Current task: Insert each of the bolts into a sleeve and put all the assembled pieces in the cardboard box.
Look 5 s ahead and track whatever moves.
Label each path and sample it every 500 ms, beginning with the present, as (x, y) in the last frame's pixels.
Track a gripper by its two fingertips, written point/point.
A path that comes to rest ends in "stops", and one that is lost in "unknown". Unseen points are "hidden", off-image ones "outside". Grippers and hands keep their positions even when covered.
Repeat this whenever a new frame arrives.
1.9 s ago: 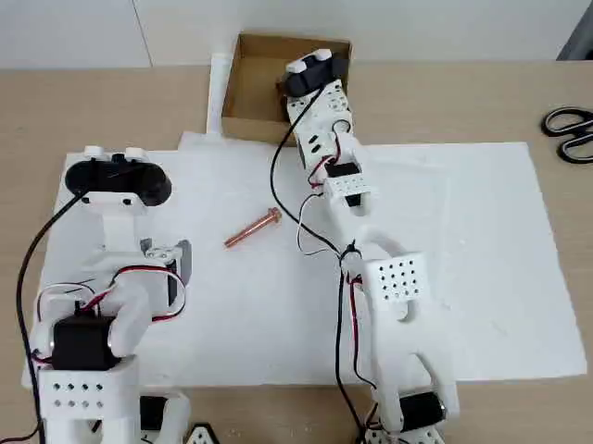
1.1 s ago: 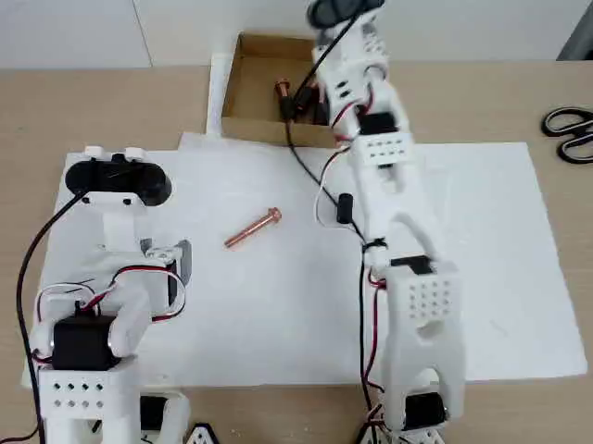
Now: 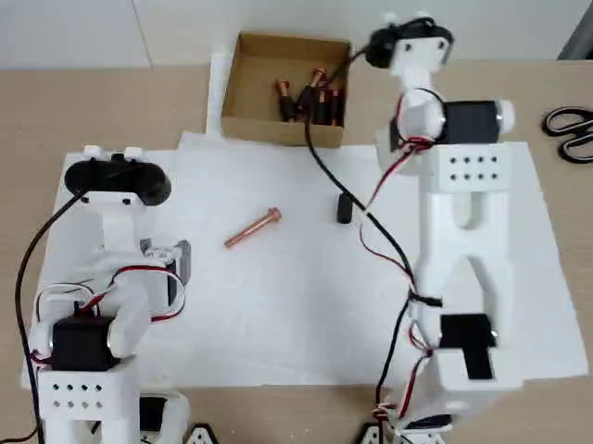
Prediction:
black sleeve: (345, 208) (345, 208) (345, 208) (345, 208) (350, 210) (359, 215) (359, 227) (359, 239) (360, 239) stops
right gripper: (387, 148)/(424, 146) (370, 184)/(406, 179) (339, 195)/(371, 189) (331, 204)/(361, 198) (336, 209)/(364, 202) (344, 215)/(372, 211) (343, 224)/(372, 221) (341, 233)/(372, 230) (341, 233)/(372, 230) (341, 232)/(372, 230) (346, 231)/(376, 228)

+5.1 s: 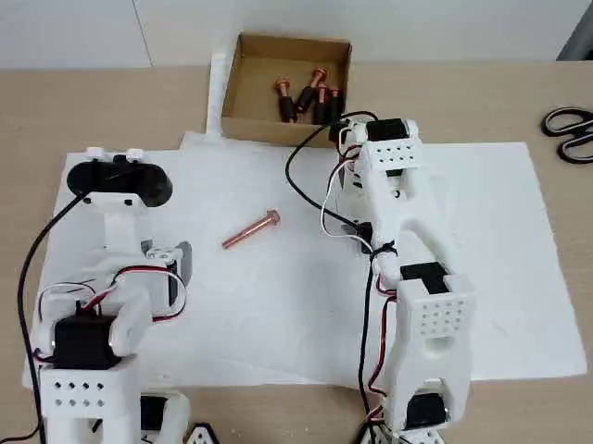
copper bolt: (251, 229) (251, 229) (249, 229) (249, 229) (249, 229) (249, 229) hidden hidden (259, 224) (264, 203) (254, 158)
black sleeve: (365, 238) (365, 238) (369, 229) (393, 191) (414, 181) (424, 181) (431, 181) (431, 181) (431, 181) (431, 181) (441, 170)
left gripper: (146, 242)/(184, 243) (146, 242)/(184, 243) (147, 241)/(185, 242) (160, 232)/(196, 237) (213, 219)/(242, 231) (240, 220)/(265, 236) (254, 218)/(275, 234) (257, 219)/(271, 231) (258, 215)/(268, 224) (262, 194)/(272, 202) (251, 152)/(263, 159)
right gripper: (347, 230)/(376, 228) (348, 235)/(376, 232) (358, 225)/(379, 223) (381, 186)/(403, 186) (403, 177)/(425, 178) (413, 177)/(435, 178) (420, 177)/(442, 179) (420, 177)/(442, 179) (420, 177)/(442, 179) (420, 177)/(442, 179) (430, 170)/(453, 171)

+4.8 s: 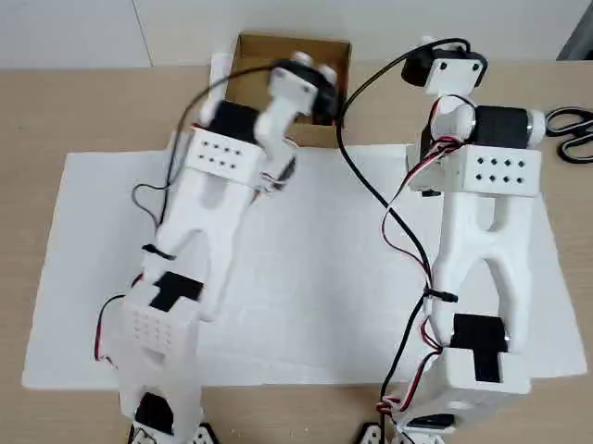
copper bolt: (270, 181) (230, 123) (208, 155) (241, 156) (274, 143) (305, 152) (310, 165) (326, 184) (330, 197) (328, 208) (326, 219)
black sleeve: (431, 181) (457, 154) (455, 204) (387, 236) (362, 234) (339, 245) (334, 248) (333, 255) stops
left gripper: (270, 171)/(280, 179) (224, 124)/(239, 129) (200, 157)/(217, 161) (233, 156)/(249, 159) (266, 141)/(283, 145) (297, 149)/(314, 153) (302, 163)/(319, 167) (318, 183)/(334, 188) (321, 196)/(338, 200) (320, 207)/(336, 211) (318, 218)/(334, 223)
right gripper: (420, 177)/(442, 179) (445, 160)/(470, 159) (441, 208)/(467, 205) (378, 240)/(399, 235) (350, 243)/(372, 237) (328, 250)/(350, 244) (322, 253)/(345, 247) (322, 260)/(344, 253) stops

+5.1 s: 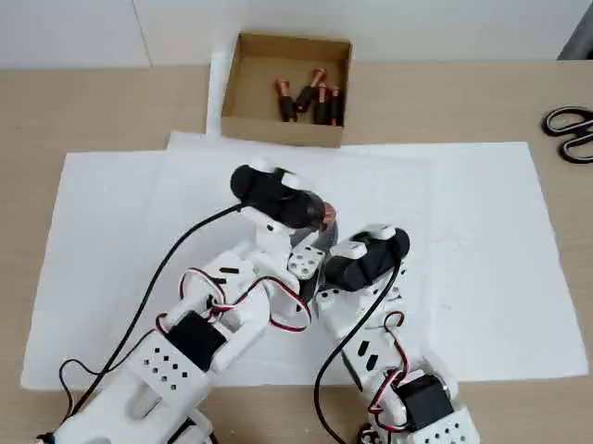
copper bolt: (326, 221) (325, 229) (325, 236) (325, 246) (327, 249) (365, 230) (368, 151) hidden hidden hidden (309, 105)
black sleeve: (332, 256) (331, 256) (331, 256) (330, 258) (331, 258) (366, 241) (368, 161) hidden hidden hidden (301, 112)
left gripper: (318, 220)/(334, 225) (317, 228)/(333, 233) (314, 234)/(333, 241) (287, 225)/(325, 245) (181, 224)/(230, 228) (135, 237)/(184, 238) (130, 241)/(178, 242) stops
right gripper: (321, 261)/(342, 253) (320, 261)/(341, 253) (320, 261)/(341, 253) (318, 261)/(340, 253) (319, 259)/(342, 253) (354, 240)/(378, 235) (348, 146)/(371, 139) (316, 68)/(336, 63) (305, 87)/(325, 82) (303, 90)/(331, 82) (316, 69)/(348, 61)

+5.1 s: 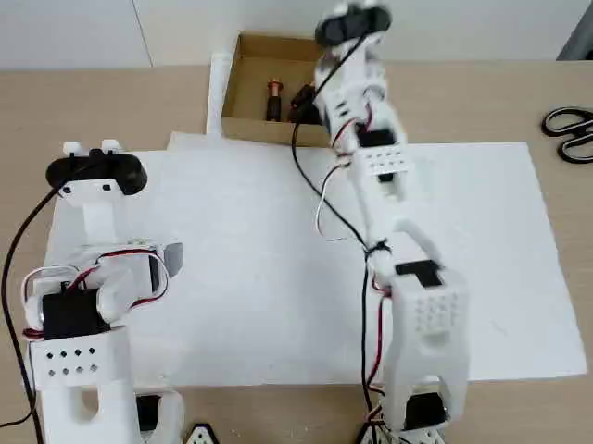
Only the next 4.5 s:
left gripper: (131, 243)/(179, 244) (131, 243)/(179, 244) (152, 243)/(201, 247) (138, 242)/(189, 243) (123, 241)/(177, 240) (130, 251)/(182, 249) (137, 261)/(187, 259) (145, 270)/(192, 269) stops
right gripper: (320, 64)/(352, 55) (358, 51)/(398, 42) (402, 166)/(455, 156) (401, 219)/(450, 210) (400, 271)/(446, 264) (390, 277)/(433, 269) (380, 283)/(420, 274) (370, 289)/(407, 279) stops

